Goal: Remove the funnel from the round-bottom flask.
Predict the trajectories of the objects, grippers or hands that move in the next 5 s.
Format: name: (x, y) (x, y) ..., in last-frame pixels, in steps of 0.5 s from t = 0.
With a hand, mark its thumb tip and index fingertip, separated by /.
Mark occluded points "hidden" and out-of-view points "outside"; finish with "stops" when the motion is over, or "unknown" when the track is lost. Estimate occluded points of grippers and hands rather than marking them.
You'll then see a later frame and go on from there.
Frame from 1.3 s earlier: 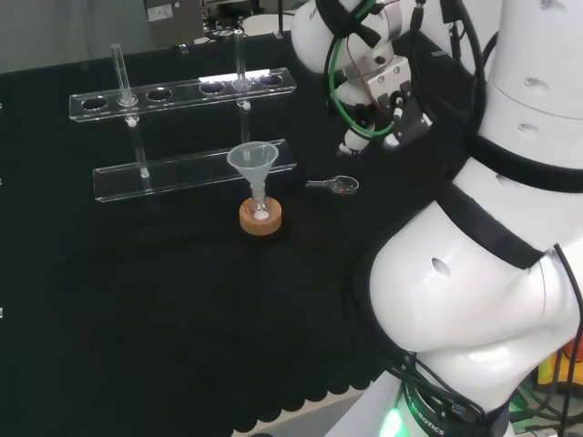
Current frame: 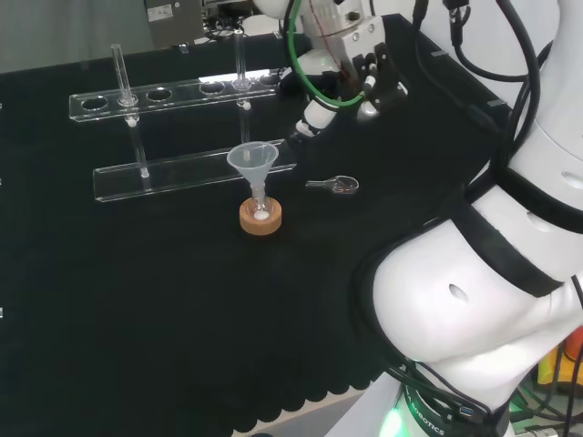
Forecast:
translucent plastic funnel: (254, 164) (254, 164) (254, 164) (254, 164) (254, 164) (254, 164) (254, 165) (253, 166) (254, 163) (255, 156) (257, 140)
robot hand: (293, 141)/(281, 92) (273, 151)/(258, 100) (257, 161)/(238, 109) (250, 172)/(228, 121) (250, 181)/(225, 134) (252, 184)/(228, 141) (256, 186)/(237, 148) (260, 185)/(251, 153) (262, 182)/(256, 151) (265, 176)/(259, 145) (268, 160)/(261, 129)

